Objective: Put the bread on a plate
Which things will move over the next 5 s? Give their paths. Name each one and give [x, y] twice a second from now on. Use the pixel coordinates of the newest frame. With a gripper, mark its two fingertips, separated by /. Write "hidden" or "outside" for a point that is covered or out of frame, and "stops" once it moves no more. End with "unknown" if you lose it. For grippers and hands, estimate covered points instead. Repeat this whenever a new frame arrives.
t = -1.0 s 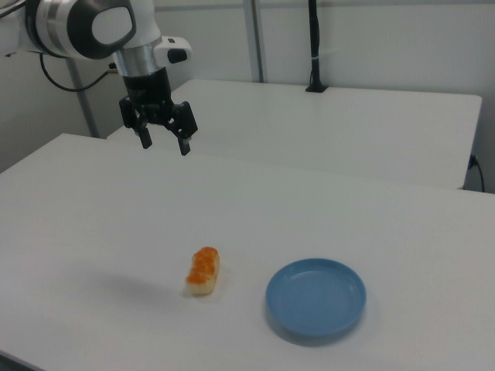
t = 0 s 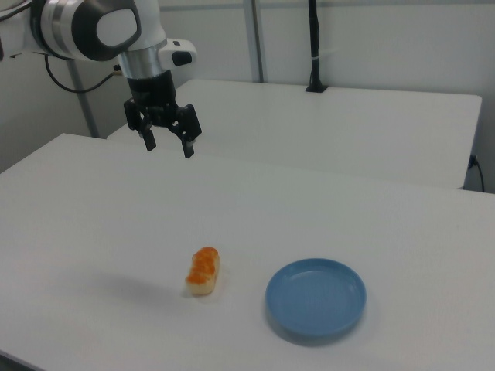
bread roll: [203, 271] [203, 271] [203, 271] [203, 271] [203, 271] [226, 268] [250, 264] [279, 274] [310, 287] stops
gripper: [191, 157]/[157, 150] [188, 168]/[153, 161] [214, 207]/[177, 203] [232, 246]/[196, 245] [222, 258]/[186, 258] [211, 274]/[195, 274] [254, 265]/[243, 265] [306, 275]/[294, 273] [325, 289]/[302, 286] [327, 264]/[289, 257] [238, 194]/[204, 184]

